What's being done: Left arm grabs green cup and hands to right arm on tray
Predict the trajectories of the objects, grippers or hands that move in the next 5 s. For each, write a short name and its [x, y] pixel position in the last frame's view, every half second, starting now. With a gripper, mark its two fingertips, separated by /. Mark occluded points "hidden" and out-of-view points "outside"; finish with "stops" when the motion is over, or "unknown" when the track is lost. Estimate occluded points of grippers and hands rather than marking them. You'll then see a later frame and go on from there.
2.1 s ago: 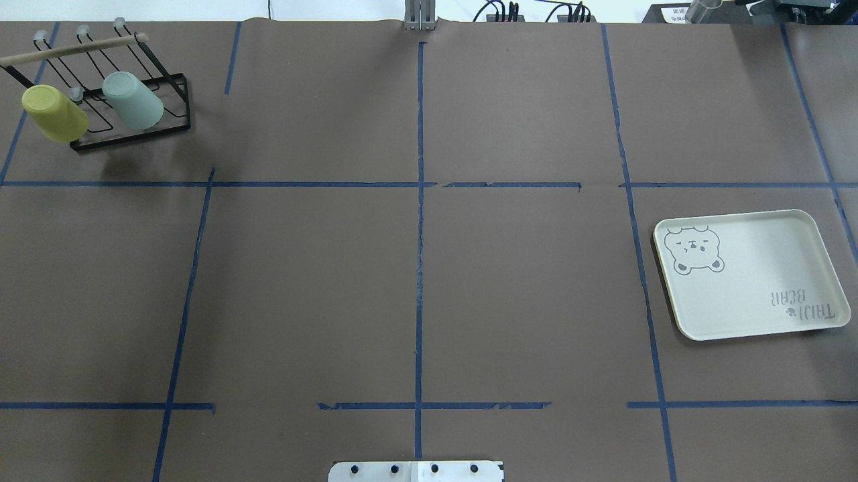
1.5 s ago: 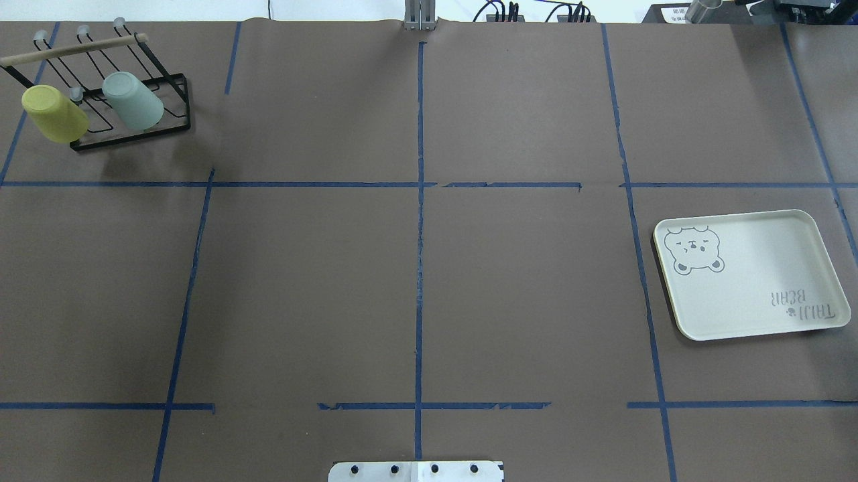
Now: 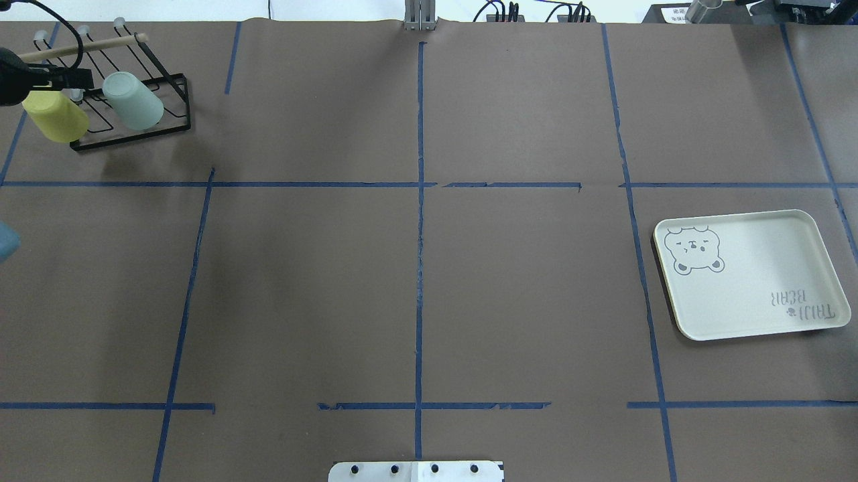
robot's left gripper: [27, 76]/[88, 78] [72, 67]/[128, 64] [84, 81]/[137, 77] [96, 90]/[147, 87] [104, 99]/[155, 97] [109, 101]/[159, 99] [107, 86]/[159, 88] [107, 83]/[160, 86] [103, 86]/[156, 90] [104, 86]/[156, 89] [111, 82]/[147, 84]

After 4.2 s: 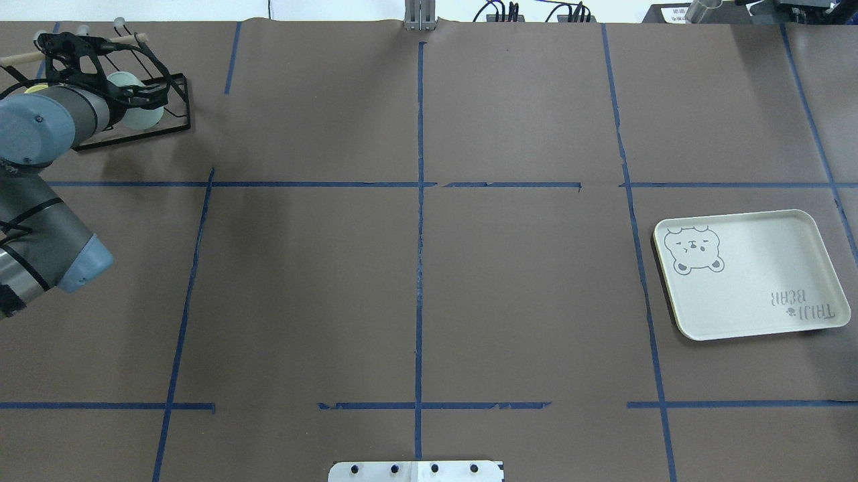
pale green cup: [133, 102] [133, 102] [126, 86] [117, 67] [99, 48] [109, 59] [165, 81] [224, 111] [279, 152] [333, 193] [370, 226]
robot's left gripper: [103, 86]/[156, 90] [108, 85]/[152, 87] [107, 78]/[144, 80] [95, 49]/[134, 52] [63, 24]/[104, 27] [69, 32]/[111, 29] [149, 73]/[182, 58] [212, 99]/[237, 72] [300, 167]/[317, 134] [336, 199]/[347, 164] [361, 226]/[370, 193]
robot's right gripper: outside outside outside outside outside outside outside [756, 160]/[787, 178] [665, 178]/[683, 201] [598, 200]/[599, 231] [530, 237]/[528, 270]

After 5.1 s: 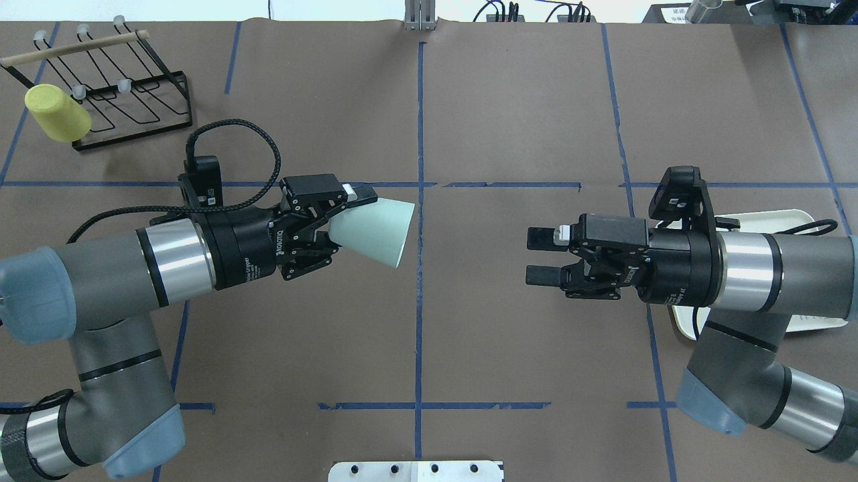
pale green cup: [371, 229] [391, 242] [397, 247] [401, 260] [404, 267] stops
robot's left gripper: [363, 229]/[372, 195] [380, 239]/[390, 206] [387, 244]/[396, 210] [393, 259]/[402, 225] [396, 267]/[405, 233] [400, 269]/[408, 235] [402, 270]/[410, 236] [402, 270]/[411, 235] [402, 270]/[410, 236] [397, 276]/[408, 233] [394, 278]/[407, 230]
robot's right gripper: [524, 238]/[523, 272] [455, 239]/[460, 273] [436, 237]/[441, 271] [434, 232]/[438, 267] [432, 229]/[437, 263] [419, 226]/[426, 259] [415, 227]/[422, 256] [411, 235]/[417, 256] [409, 243]/[414, 259] [408, 253]/[410, 258] [409, 256]/[409, 257]

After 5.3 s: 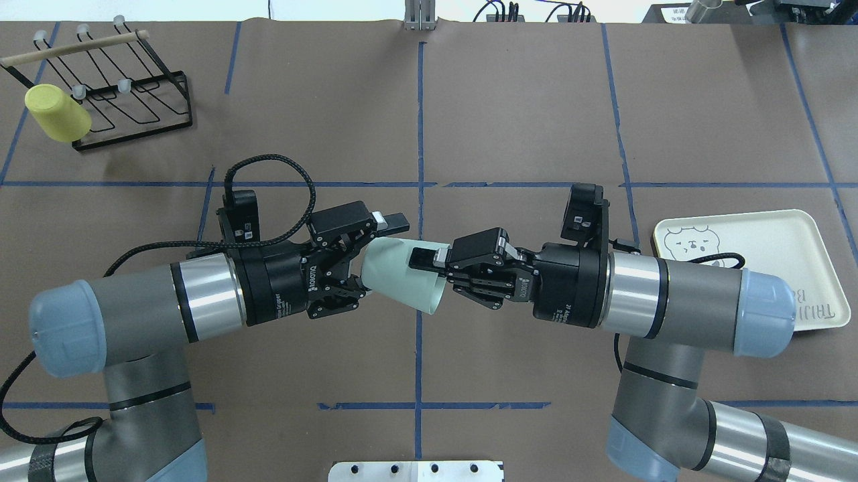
pale green cup: [405, 273] [413, 276] [447, 252] [515, 224] [596, 197] [718, 183] [830, 200] [857, 231] [829, 244] [789, 261] [767, 260]
robot's left gripper: [391, 272]/[403, 224] [375, 237]/[385, 188] [335, 193]/[350, 149] [257, 170]/[293, 140] [141, 170]/[196, 169] outside/[27, 183] outside outside stops
robot's right gripper: [410, 258]/[410, 259] [417, 260]/[417, 261] [440, 246]/[440, 247] [495, 197]/[496, 198] [572, 185]/[573, 185] [696, 178]/[697, 178] [816, 196]/[817, 196] [850, 227]/[851, 227] [823, 239]/[825, 239] [768, 258]/[769, 258] [744, 261]/[749, 261]

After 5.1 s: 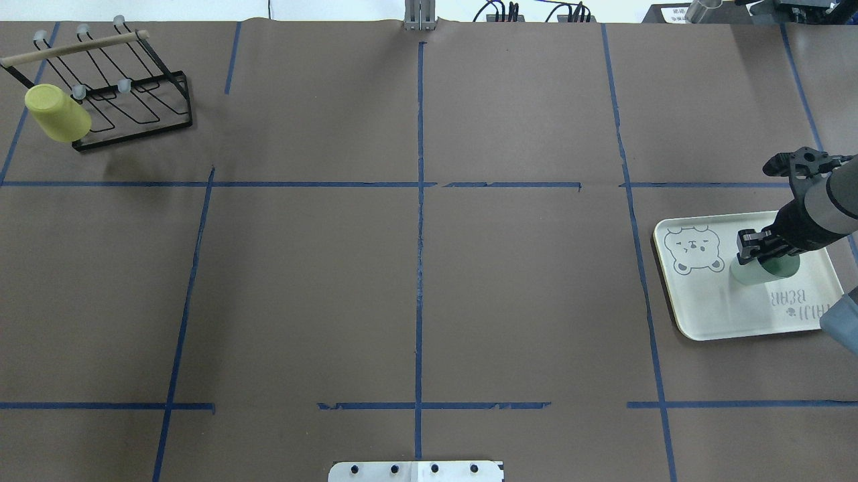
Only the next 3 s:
robot's right gripper: [740, 260]/[751, 259] [728, 236]/[776, 234] [788, 227]/[844, 219] outside outside stops

